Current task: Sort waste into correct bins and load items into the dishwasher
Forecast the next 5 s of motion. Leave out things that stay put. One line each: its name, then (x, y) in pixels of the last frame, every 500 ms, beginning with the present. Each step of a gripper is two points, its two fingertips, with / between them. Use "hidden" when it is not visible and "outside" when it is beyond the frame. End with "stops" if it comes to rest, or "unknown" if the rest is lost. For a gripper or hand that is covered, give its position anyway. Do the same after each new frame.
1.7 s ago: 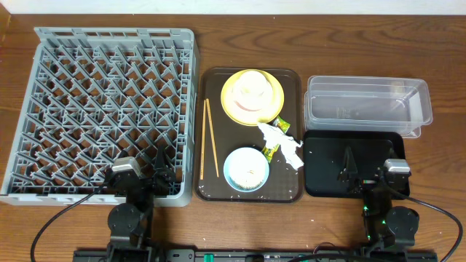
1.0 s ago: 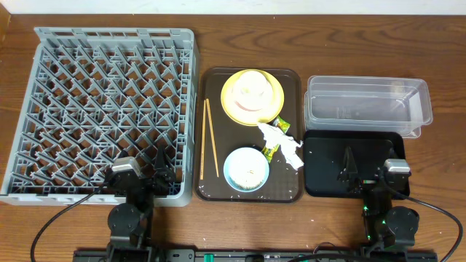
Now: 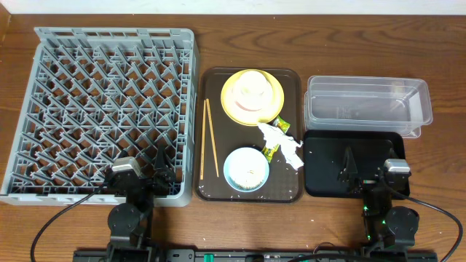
robot's left gripper: (127, 144)/(163, 142) (127, 144)/(163, 142) (127, 144)/(163, 142) (127, 144)/(163, 142) (125, 141)/(163, 139) (87, 109)/(142, 110) (158, 73)/(196, 78) (186, 117)/(202, 115) (217, 123)/(229, 124) (215, 120)/(223, 120) (211, 124)/(218, 124)

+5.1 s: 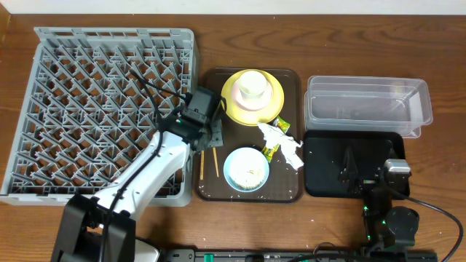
wooden chopstick: (213, 138) (213, 138) (213, 138) (213, 138) (213, 138) (213, 138) (213, 138) (214, 138) (215, 138) (214, 137) (206, 127)
robot's left gripper: (212, 125)/(220, 125) (210, 128)/(218, 128) (220, 127)/(227, 127) (221, 129)/(228, 129) (216, 129)/(227, 129) (216, 128)/(228, 128) (219, 130)/(227, 129) (219, 130)/(227, 129) (221, 130)/(225, 129) (222, 130)/(224, 129) (221, 114)/(223, 114)

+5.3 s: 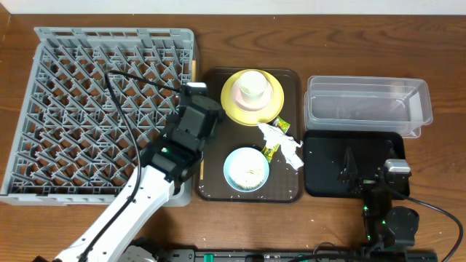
wooden chopstick: (193, 113) (174, 111) (174, 119) (178, 123) (175, 136) stops
robot's left gripper: (201, 103)/(203, 103) (176, 104)/(177, 104) (180, 112)/(181, 112) (181, 115)/(185, 116) (177, 116)/(190, 118) (199, 129)/(212, 129) (214, 143)/(226, 144) (213, 148)/(225, 149) (222, 148)/(225, 148) (216, 146)/(217, 146) (209, 154)/(211, 154)

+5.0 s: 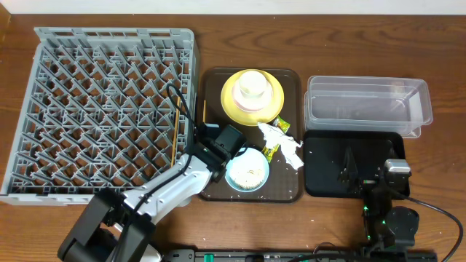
wooden chopstick: (203, 140) (203, 140) (203, 140) (205, 138) (216, 144) (218, 143) (218, 141) (221, 146) (224, 150) stops
robot's left gripper: (209, 154)/(211, 154) (214, 159)/(215, 159) (211, 158)/(212, 159) (212, 157)/(213, 157) (226, 153)/(228, 153) (215, 131)/(228, 131) (220, 131)/(231, 132) (228, 130)/(230, 131) (223, 108)/(224, 108) (193, 108)/(195, 108) (196, 128)/(211, 129)

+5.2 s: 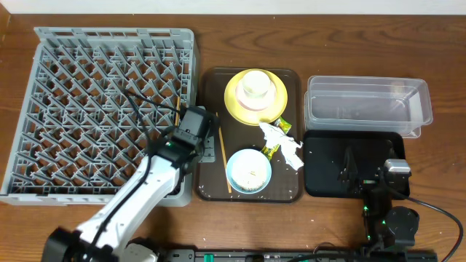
wooden chopstick: (225, 152) (228, 154) (234, 157) (236, 158) (237, 158) (237, 158) (234, 157) (232, 157) (231, 157) (228, 155) (201, 119)
light blue bowl with rice: (248, 171) (252, 172) (258, 174) (261, 175) (261, 175) (263, 177) stops
robot's left gripper: (206, 136)/(212, 136) (220, 136)/(226, 136) (236, 153)/(243, 154) (235, 153)/(245, 154) (236, 144)/(247, 144) (241, 145)/(251, 145) (240, 145)/(244, 145) (236, 145)/(240, 145) (237, 148)/(239, 148) (236, 144)/(238, 144) (211, 105)/(213, 106)

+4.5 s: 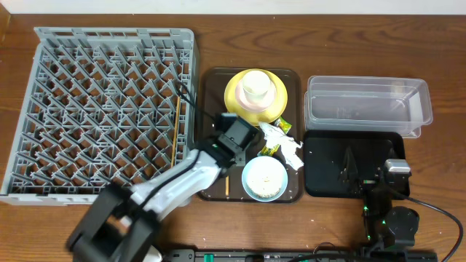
wooden chopstick: (228, 155) (201, 119) (173, 108) (178, 116) (180, 137) (180, 139) stops
yellow plate: (256, 98) (256, 98) (256, 98) (256, 98) (256, 98) (256, 98) (256, 98) (256, 98) (256, 98) (253, 104) (248, 118)
small pink bowl: (256, 93) (256, 93) (256, 93) (256, 93) (256, 93) (256, 93) (256, 93) (256, 93) (256, 93) (254, 98) (252, 111)
white cup: (256, 85) (256, 85) (256, 85) (256, 85) (256, 85) (256, 85) (256, 85) (256, 85) (256, 85) (253, 90) (254, 107)
robot's left gripper: (236, 144)/(238, 144) (211, 105)/(213, 106) (179, 98)/(181, 98) (185, 107)/(187, 107) (172, 104)/(184, 105) (195, 117)/(212, 119) (205, 134)/(216, 135) (236, 106)/(239, 106) (245, 104)/(248, 104) (242, 111)/(245, 111) (233, 128)/(238, 128)

